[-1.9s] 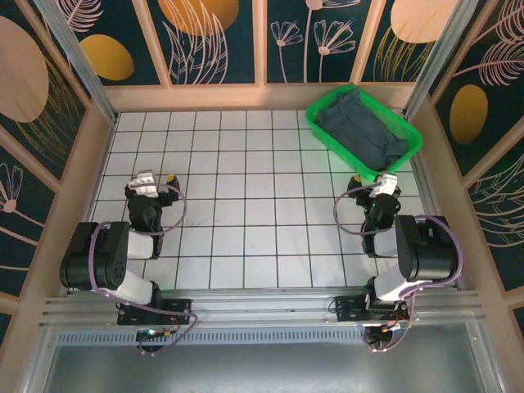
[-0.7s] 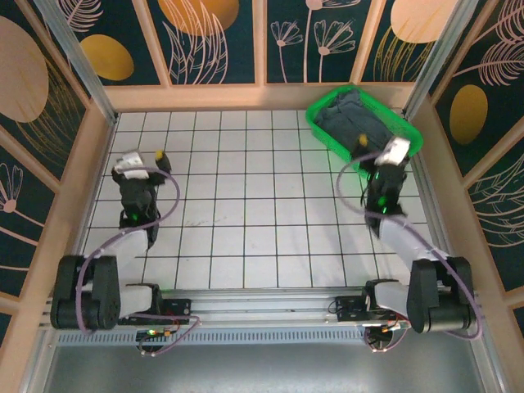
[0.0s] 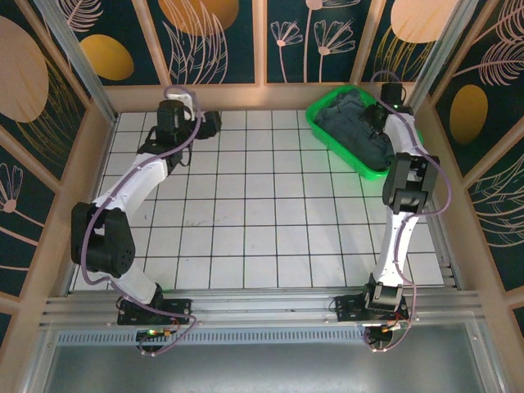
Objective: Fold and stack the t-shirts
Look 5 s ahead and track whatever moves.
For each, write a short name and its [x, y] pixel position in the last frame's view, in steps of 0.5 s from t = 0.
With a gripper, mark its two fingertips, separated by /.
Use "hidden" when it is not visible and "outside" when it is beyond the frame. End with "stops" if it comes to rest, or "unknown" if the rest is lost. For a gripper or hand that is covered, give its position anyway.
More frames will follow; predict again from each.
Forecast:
dark gray t-shirt: [360, 129] [360, 129] [375, 86] [340, 100] [273, 153] [234, 183] [233, 182] [224, 179] [226, 168] [224, 172] [224, 175]
robot's left gripper: [191, 118]/[213, 115] [211, 118]/[228, 118] [209, 121]/[221, 120] [187, 120]/[202, 118] [169, 138]/[188, 135] [193, 181]/[210, 171] [212, 200]/[215, 197] [182, 172]/[182, 172] [188, 140]/[188, 140] [191, 132]/[205, 123] [207, 177]/[223, 170]
robot's right gripper: [368, 119]/[384, 133] [365, 139]/[367, 141] [387, 80]/[387, 80] [331, 3]/[331, 3] [240, 143]/[241, 143] [254, 153]/[267, 156] [267, 166]/[277, 167] [273, 174]/[273, 174] [276, 184]/[276, 184] [225, 200]/[232, 199] [264, 150]/[275, 153]

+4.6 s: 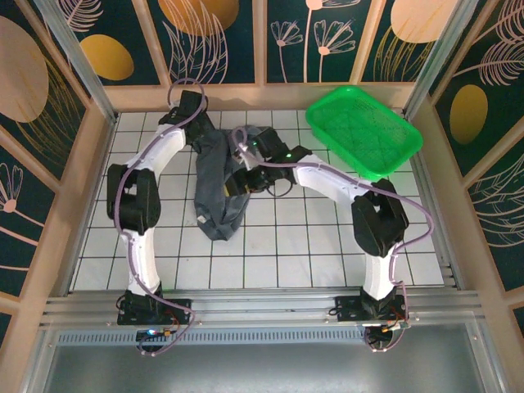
dark gray t-shirt: [224, 174] [224, 175] [225, 177] [225, 178] [220, 177] [210, 176] [210, 176] [210, 176] [210, 176] [210, 176] [218, 154]
green plastic basket: [363, 131] [363, 131] [363, 131] [363, 131] [377, 132] [391, 134] stops
robot's left gripper: [189, 134]/[205, 126] [214, 198]/[230, 192] [223, 222]/[228, 221] [203, 207]/[203, 207] [188, 202]/[188, 202] [162, 192]/[162, 192] [163, 189]/[163, 189] [165, 189]/[165, 189] [165, 189]/[165, 189] [165, 189]/[165, 189] [152, 153]/[152, 153]
robot's right gripper: [227, 192]/[237, 191] [262, 149]/[273, 152] [250, 153]/[256, 156] [264, 155]/[266, 156] [311, 118]/[317, 121] [294, 123]/[306, 129] [262, 135]/[277, 137] [263, 153]/[279, 153] [257, 147]/[272, 146] [270, 147]/[270, 147] [291, 98]/[291, 98]

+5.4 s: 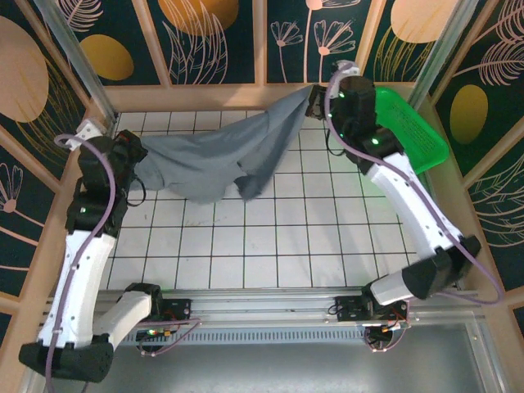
dark gray t-shirt: [223, 153] [282, 201] [284, 204] [282, 203] [270, 197] [253, 190] [237, 183] [229, 178] [242, 160] [242, 131] [244, 133]
robot's left gripper: [128, 133]/[128, 133] [145, 131]/[145, 131] [222, 195]/[236, 189] [238, 232]/[254, 234] [191, 192]/[191, 192] [164, 151]/[175, 146] [177, 215]/[190, 205] [187, 217]/[188, 217] [176, 137]/[176, 137] [142, 96]/[142, 96] [110, 71]/[110, 71]
robot's right gripper: [316, 89]/[316, 89] [322, 92]/[322, 92] [316, 128]/[316, 128] [320, 128]/[320, 128] [327, 150]/[327, 150] [298, 162]/[298, 162] [299, 166]/[299, 166] [306, 164]/[306, 164] [323, 131]/[323, 131] [342, 86]/[342, 86] [392, 65]/[392, 65]

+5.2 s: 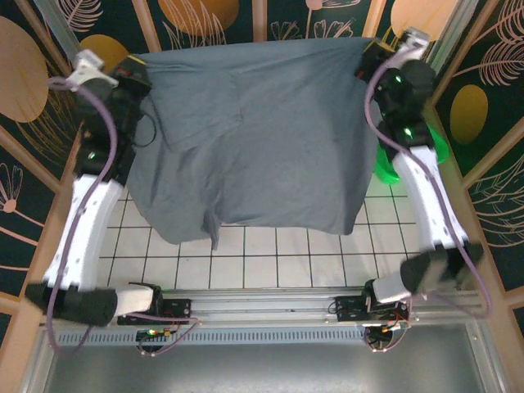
dark gray t-shirt: [250, 140] [242, 180] [243, 184] [243, 184] [243, 184] [243, 184] [241, 171] [235, 138] [232, 114] [240, 124] [227, 71]
robot's left gripper: [132, 60]/[132, 60] [163, 121]/[175, 106] [152, 207]/[163, 196] [150, 216]/[162, 205] [160, 212]/[161, 212] [162, 209]/[162, 209] [162, 204]/[162, 204] [150, 136]/[150, 136] [102, 82]/[102, 82] [110, 49]/[110, 49] [102, 21]/[102, 21]
robot's right gripper: [375, 43]/[375, 43] [326, 92]/[338, 98] [320, 157]/[332, 162] [315, 182]/[328, 187] [324, 196]/[336, 203] [327, 221]/[339, 228] [330, 217]/[330, 217] [342, 119]/[342, 119] [375, 62]/[375, 62] [365, 34]/[365, 34] [359, 5]/[359, 5]

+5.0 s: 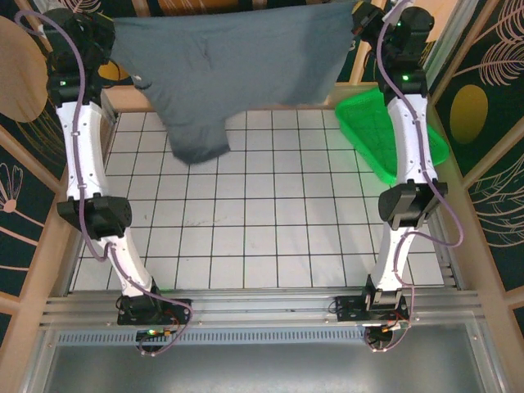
dark gray t-shirt: [227, 71] [227, 105] [236, 160] [238, 171] [238, 171] [238, 171] [238, 171] [237, 173] [233, 178] [236, 179] [244, 183]
robot's left gripper: [102, 21]/[102, 21] [120, 135]/[120, 134] [166, 207]/[174, 195] [171, 241]/[178, 232] [173, 236]/[178, 230] [201, 261]/[214, 257] [209, 272]/[222, 270] [200, 276]/[200, 276] [178, 273]/[178, 273] [174, 265]/[174, 265] [173, 256]/[173, 256]
robot's right gripper: [359, 6]/[359, 6] [364, 108]/[364, 108] [337, 177]/[348, 185] [342, 178]/[354, 186] [343, 178]/[353, 185] [337, 177]/[349, 184] [334, 175]/[347, 183] [342, 179]/[353, 187] [342, 195]/[353, 203] [338, 206]/[348, 212] [342, 204]/[342, 204]

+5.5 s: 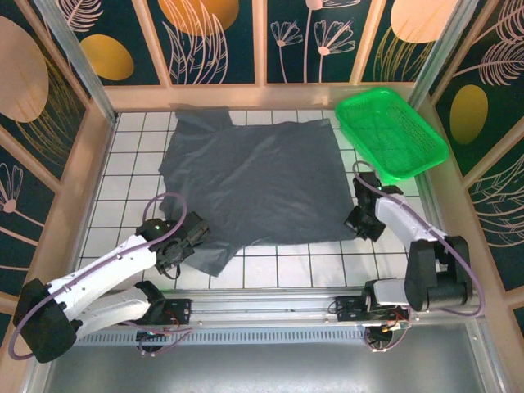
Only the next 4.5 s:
dark gray t-shirt: [252, 187] [254, 180] [257, 173] [257, 170] stops
robot's left gripper: [173, 255]/[173, 255] [170, 231]/[170, 231] [165, 201]/[165, 201] [174, 182]/[174, 182] [175, 175]/[175, 175] [173, 174]/[173, 174] [172, 174]/[172, 174] [165, 172]/[184, 166] [161, 227]/[175, 217] [170, 223]/[174, 220]
robot's right gripper: [360, 234]/[360, 234] [356, 220]/[356, 220] [353, 194]/[353, 194] [349, 186]/[349, 186] [349, 185]/[349, 185] [350, 187]/[350, 187] [351, 187]/[351, 187] [345, 172]/[358, 182] [347, 205]/[360, 213] [347, 208]/[357, 215]

